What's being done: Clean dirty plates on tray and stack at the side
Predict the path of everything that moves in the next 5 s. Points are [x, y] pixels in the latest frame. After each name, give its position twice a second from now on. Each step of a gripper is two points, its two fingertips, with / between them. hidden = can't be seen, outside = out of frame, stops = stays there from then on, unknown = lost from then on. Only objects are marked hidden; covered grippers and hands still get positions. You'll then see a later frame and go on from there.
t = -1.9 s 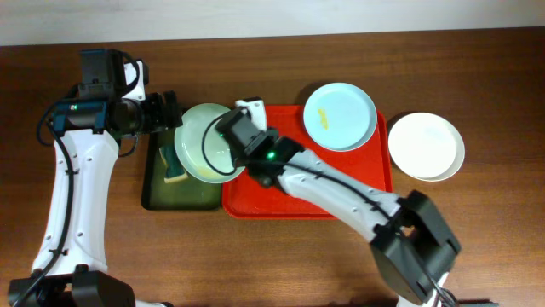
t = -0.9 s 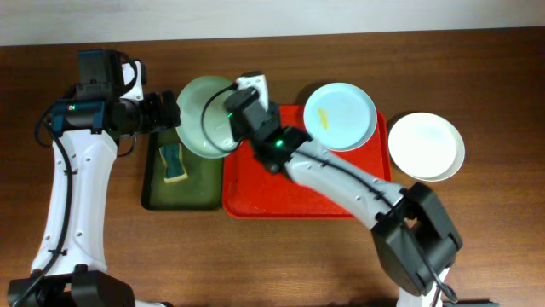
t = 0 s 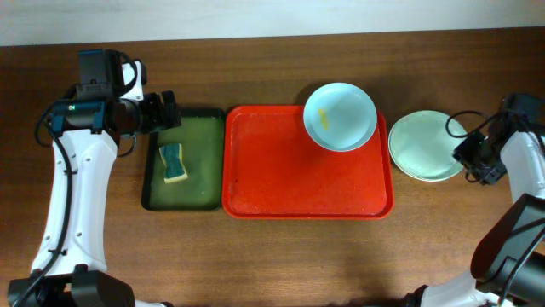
light blue plate: [340, 117] [332, 132] [324, 148] [300, 160] [300, 162] [299, 164] [298, 169] stops
green and yellow sponge: [174, 163] [174, 163] [174, 163] [174, 163] [174, 163] [174, 163] [174, 163] [174, 163] [174, 164] [172, 158] [185, 157]
robot's left gripper: [134, 119]/[177, 109] [134, 119]/[177, 109] [134, 119]/[177, 109] [134, 119]/[177, 109] [134, 119]/[177, 109] [134, 119]/[177, 109] [139, 144]/[182, 134] [155, 153]/[167, 149] [166, 162]/[177, 158] [173, 154]/[173, 154] [185, 139]/[185, 139]
robot's right gripper: [460, 160]/[472, 173] [382, 115]/[397, 114] [370, 118]/[370, 118] [339, 159]/[339, 159] [326, 157]/[360, 165] [335, 167]/[339, 167] [334, 172]/[335, 172] [334, 172]/[335, 172] [334, 172]/[335, 172] [327, 171]/[341, 174] [325, 170]/[343, 174]

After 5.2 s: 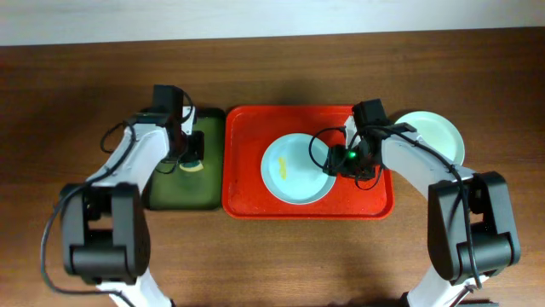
light blue plate: [298, 169] [298, 169] [297, 169] [294, 167] [282, 170] [276, 173] [276, 172] stops
green and yellow sponge: [191, 156] [179, 128] [173, 119] [174, 129] [223, 144] [256, 159] [259, 164] [262, 162] [265, 160] [239, 160] [192, 162]
robot's left gripper: [192, 151]/[192, 151] [170, 123]/[170, 123] [169, 124]/[169, 124] [172, 130]/[172, 130] [219, 133]/[219, 133] [257, 162]/[257, 162] [280, 166]/[280, 166] [279, 173]/[279, 173] [267, 163]/[267, 163] [177, 147]/[177, 147] [136, 119]/[172, 111]
robot's right gripper: [325, 170]/[343, 174] [320, 168]/[345, 174] [330, 170]/[337, 172] [331, 171]/[331, 171] [317, 179]/[317, 179] [313, 181]/[313, 181] [314, 181]/[314, 181] [315, 181]/[315, 181] [315, 181]/[315, 182] [314, 182]/[316, 182] [307, 177]/[324, 180]

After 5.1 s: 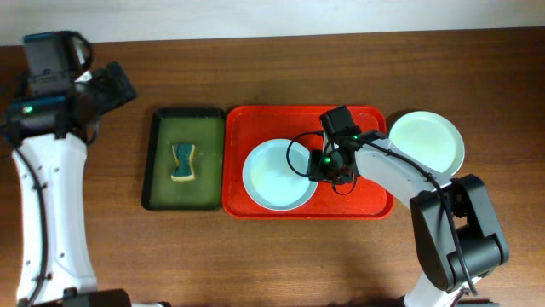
light blue plate: [280, 175] [280, 174] [244, 150] [199, 119] [183, 92] [167, 64] [270, 98] [373, 133] [433, 151] [428, 145] [427, 144]
robot's right gripper: [308, 175]/[322, 177] [316, 175]/[319, 176] [299, 126]/[299, 126] [240, 112]/[240, 112] [211, 74]/[211, 74] [194, 57]/[194, 57] [291, 91]/[291, 91] [484, 160]/[484, 160] [445, 156]/[473, 181] [380, 162]/[420, 163] [384, 157]/[424, 158]

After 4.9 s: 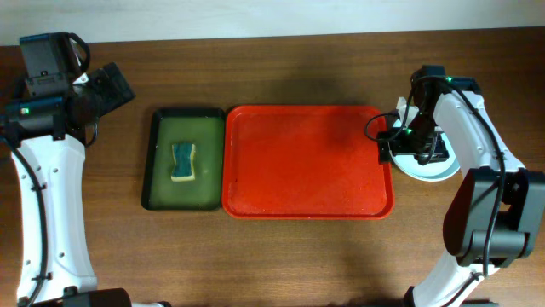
robot's left gripper: [74, 107]/[119, 83] [74, 107]/[119, 83] [74, 107]/[119, 82] [75, 107]/[119, 83] [75, 107]/[119, 83] [77, 106]/[122, 82] [49, 199]/[112, 179] [85, 191]/[135, 190] [135, 198]/[177, 190] [136, 196]/[182, 192] [137, 196]/[182, 192]
robot's right gripper: [380, 162]/[420, 163] [420, 162]/[482, 152] [429, 212]/[499, 200] [373, 184]/[417, 175] [374, 188]/[418, 182] stops

